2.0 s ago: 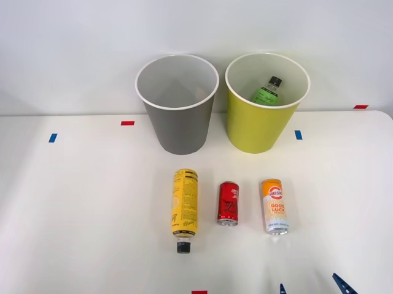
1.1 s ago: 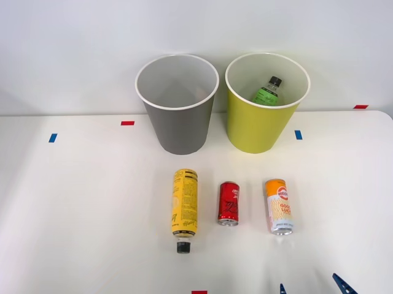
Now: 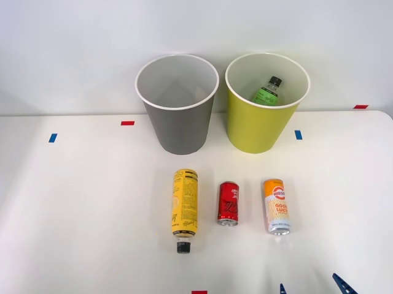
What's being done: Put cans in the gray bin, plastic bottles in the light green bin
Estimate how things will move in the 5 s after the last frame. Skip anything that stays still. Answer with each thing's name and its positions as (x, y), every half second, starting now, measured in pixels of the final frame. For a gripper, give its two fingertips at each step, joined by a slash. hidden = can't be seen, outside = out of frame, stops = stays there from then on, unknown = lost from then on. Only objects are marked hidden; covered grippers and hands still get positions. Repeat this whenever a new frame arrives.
robot's right gripper: (284, 287)/(333, 278) (284, 287)/(333, 278) (284, 287)/(333, 278) (284, 287)/(333, 278) (284, 287)/(333, 278) (284, 287)/(333, 278) (282, 291)/(330, 282) (276, 262)/(322, 252) (273, 212)/(316, 210) (272, 194)/(314, 200) (269, 188)/(309, 196)

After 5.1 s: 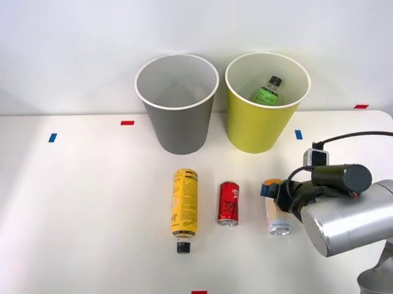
orange and white can: (276, 207) (278, 207) (278, 207) (276, 207) (272, 208) (270, 205) (270, 184) (253, 156) (233, 128) (215, 99) (207, 65)
robot's right gripper: (269, 190)/(310, 199) (262, 189)/(300, 198) (260, 189)/(298, 198) (259, 193)/(297, 201) (264, 194)/(286, 198) (273, 193)/(275, 193) (264, 170)/(265, 170) (249, 150)/(251, 149) (221, 124)/(223, 123) (206, 75)/(208, 75) (199, 40)/(201, 39)

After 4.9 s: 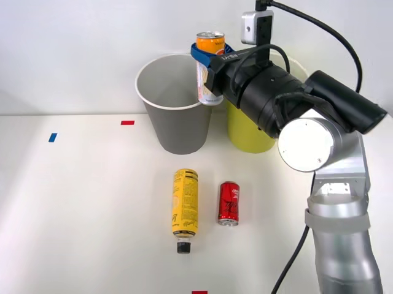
orange and white can: (210, 69) (190, 42) (173, 40) hidden hidden hidden hidden hidden hidden hidden hidden
robot's right gripper: (201, 44)/(203, 43) (182, 17)/(184, 17) (164, 17)/(168, 17) (141, 17)/(178, 14) (148, 31)/(190, 24) (207, 67)/(248, 58) (266, 119)/(307, 115) (274, 155)/(316, 155) (278, 168)/(321, 168) (268, 167)/(311, 166) (269, 203)/(311, 198)

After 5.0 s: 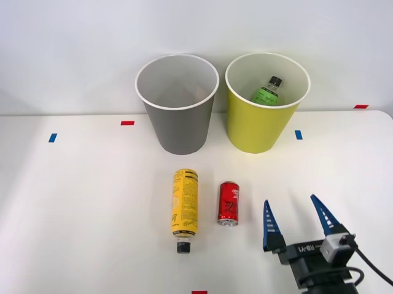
robot's right gripper: (269, 203)/(311, 198) (280, 245)/(326, 235) (285, 281)/(333, 268) (280, 291)/(326, 276) stops

